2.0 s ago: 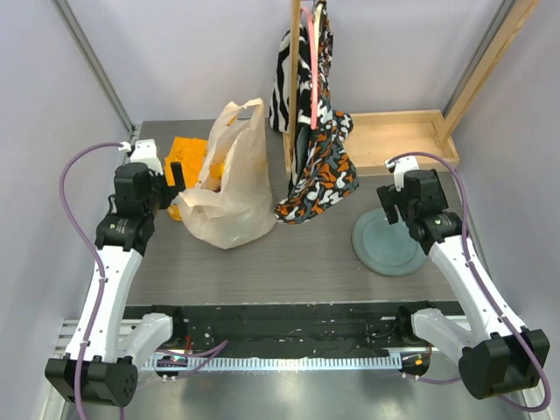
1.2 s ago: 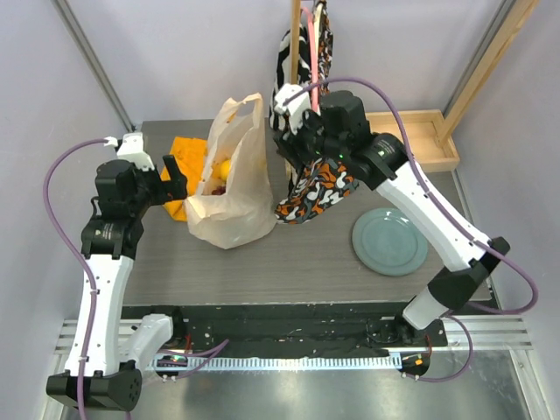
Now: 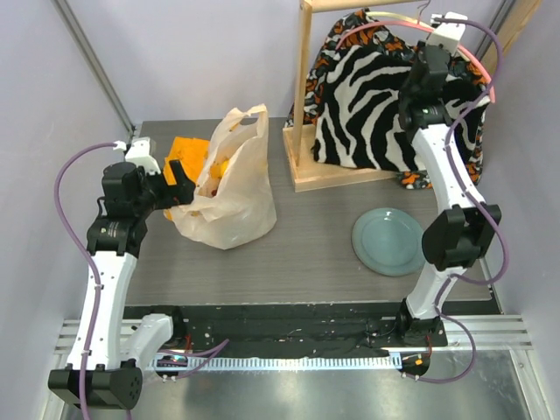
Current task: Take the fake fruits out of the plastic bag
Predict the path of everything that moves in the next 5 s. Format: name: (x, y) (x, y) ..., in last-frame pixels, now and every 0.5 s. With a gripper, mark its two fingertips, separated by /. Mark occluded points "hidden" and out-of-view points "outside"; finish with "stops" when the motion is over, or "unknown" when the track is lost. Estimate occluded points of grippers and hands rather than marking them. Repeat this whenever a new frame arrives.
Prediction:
translucent plastic bag: (227, 184) (227, 184) (228, 184) (229, 185) (230, 186) (229, 185) (224, 172) (212, 146) (215, 156) (217, 166) (218, 162)
robot's left gripper: (161, 187)/(193, 183) (144, 183)/(178, 177) (162, 202)/(192, 193) (170, 219)/(195, 202) (193, 209)/(193, 208) (191, 211)/(191, 211) (182, 196)/(183, 196) (149, 78)/(150, 78) (181, 212)/(181, 212) (167, 160)/(168, 160) (182, 112)/(183, 112)
robot's right gripper: (441, 52)/(446, 53) (319, 167)/(340, 153) (253, 138)/(273, 113) (226, 137)/(244, 110) (229, 117)/(249, 85) (234, 126)/(248, 92) (245, 96)/(246, 94) (266, 37)/(266, 37) (315, 163)/(315, 162) (285, 144)/(285, 144) (268, 98)/(268, 98)

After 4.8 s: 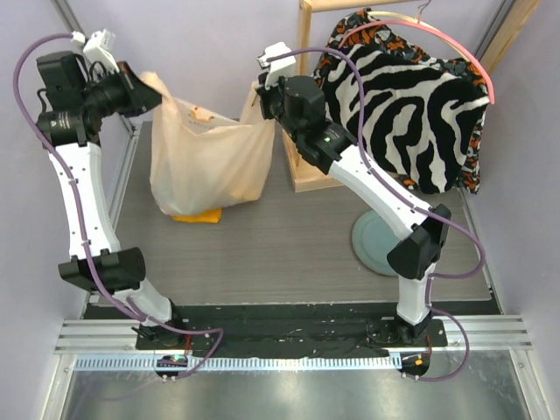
translucent plastic bag: (209, 154) (227, 171) (245, 187) (243, 189) (237, 190) (232, 191) (225, 201) (230, 222) (240, 227) (240, 226) (234, 227)
yellow lemon: hidden hidden (279, 181) hidden hidden hidden hidden hidden hidden hidden (257, 212)
bunch of dark red grapes: hidden hidden (257, 192) hidden hidden hidden hidden (240, 224) (245, 227) (244, 227) (239, 225)
dark purple round fruit: hidden hidden (233, 207) hidden hidden hidden hidden (214, 239) (212, 240) stops
robot's left gripper: (166, 95)/(166, 95) (199, 191)/(199, 191) (211, 214)/(212, 214) (206, 203)/(206, 203) (203, 201)/(203, 201) (181, 190)/(181, 190) (168, 149)/(169, 149) (180, 233)/(181, 233) (181, 234)/(181, 234) (184, 228)/(184, 228) (182, 229)/(182, 229)
robot's right gripper: (260, 87)/(261, 87) (297, 160)/(297, 160) (290, 192)/(308, 176) (267, 189)/(276, 174) (253, 200)/(256, 195) (254, 193)/(257, 188) (259, 219)/(259, 219) (266, 243)/(269, 220) (248, 216)/(248, 199) (244, 221)/(243, 221) (237, 209)/(237, 208)

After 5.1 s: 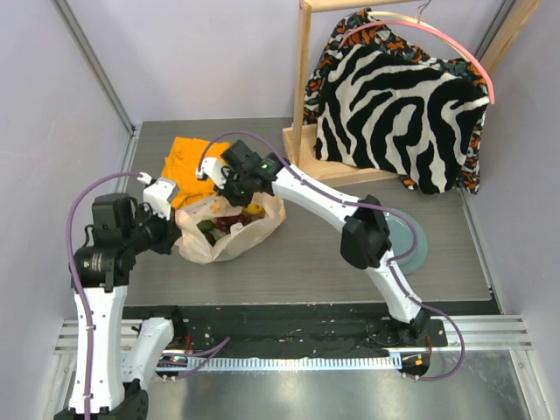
translucent plastic bag: (230, 227) (229, 228) (227, 230) (226, 231) (226, 228) (225, 224) (224, 217) (223, 218) (222, 222) (224, 224) (230, 229)
robot's left gripper: (181, 230)/(181, 231) (178, 229)/(178, 229) (173, 231)/(174, 231) (166, 224)/(166, 224) (164, 217)/(166, 217) (170, 207)/(172, 207) (168, 206)/(169, 206) (170, 209)/(170, 209) (169, 213)/(170, 213) (169, 217)/(170, 217) (177, 221)/(178, 221)
robot's right gripper: (234, 203)/(234, 203) (242, 237)/(243, 233) (260, 268)/(261, 264) (241, 238)/(244, 227) (230, 203)/(238, 193) (220, 220)/(225, 212) (216, 228)/(237, 211) (229, 253)/(243, 233) (225, 270)/(239, 248) (234, 250)/(236, 245) (241, 208)/(242, 205)

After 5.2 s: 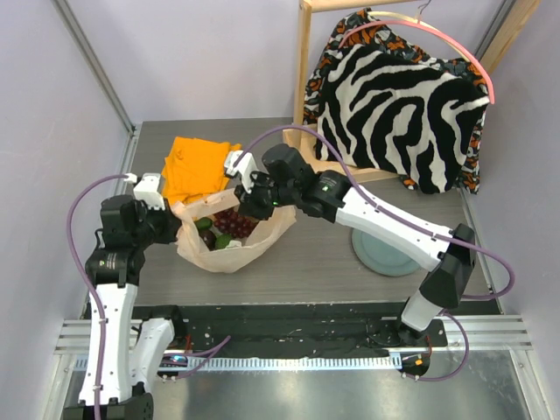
translucent plastic bag: (232, 230) (228, 229) (231, 236) (227, 244) (227, 246) (227, 244) (226, 243) (229, 236) (231, 233) stops
green lime: (223, 242) (223, 248) (221, 252) (223, 254) (228, 257) (233, 257) hidden (242, 168) hidden hidden (377, 222)
yellow lemon: hidden (255, 210) (251, 219) hidden hidden hidden hidden (277, 223) stops
robot's left gripper: (179, 220)/(180, 220) (174, 228)/(175, 228) (163, 233)/(164, 233) (177, 273)/(177, 273) (176, 266)/(177, 267) (176, 262)/(176, 262) (176, 258)/(176, 259) (178, 238)/(178, 238) (186, 215)/(186, 215) stops
robot's right gripper: (239, 211)/(240, 207) (234, 255)/(236, 251) (240, 271)/(242, 265) (230, 271)/(235, 256) (209, 260)/(222, 241) (219, 260)/(235, 238) (236, 266)/(248, 247) (219, 212)/(233, 189) (315, 180)/(333, 157) (370, 224)/(384, 202) (376, 234)/(386, 211)

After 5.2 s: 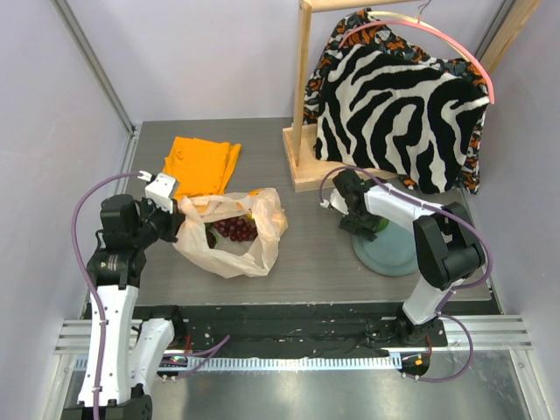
translucent plastic bag: (231, 232) (231, 232) (231, 233) (231, 234) (230, 234) (231, 226) (231, 218) (230, 218) (231, 219) (239, 227) (241, 232)
robot's right gripper: (376, 236)/(387, 211) (371, 228)/(385, 202) (273, 204)/(282, 173) (239, 224)/(241, 219) (241, 227)/(243, 223) (246, 207)/(251, 198) (243, 204)/(255, 181) (248, 198)/(256, 180) (247, 197)/(249, 193) (279, 236)/(283, 225) (261, 219)/(266, 205)

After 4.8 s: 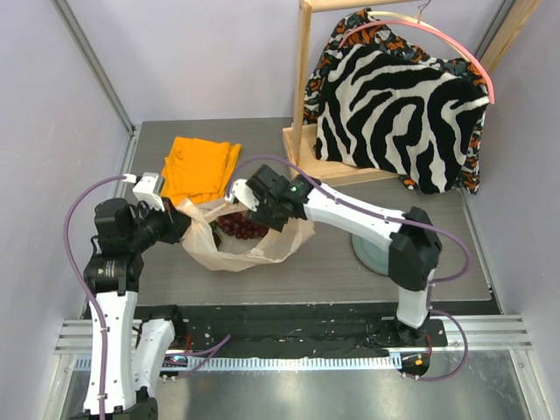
translucent plastic bag: (244, 234) (238, 229) (236, 224) (236, 223) (237, 220) (239, 215) stops
yellow lemon: hidden (266, 213) (258, 210) (252, 205) (248, 191) hidden hidden (400, 227) (401, 225) (400, 227) (405, 235)
bunch of dark red grapes: (242, 226) (240, 224) (236, 224) (235, 224) (236, 221) stops
robot's left gripper: (192, 216)/(192, 216) (193, 216)/(193, 216) (194, 216)/(195, 216) (194, 212)/(195, 212) (194, 205)/(194, 205) (194, 197)/(194, 197) stops
robot's right gripper: (273, 225)/(278, 211) (250, 219)/(262, 193) (248, 215)/(261, 193) (243, 217)/(253, 197) (247, 204)/(255, 180) (373, 189)/(395, 170) (404, 233)/(420, 213) (394, 233)/(408, 214) (393, 230)/(408, 210) (390, 232)/(409, 209) (345, 170)/(365, 148)

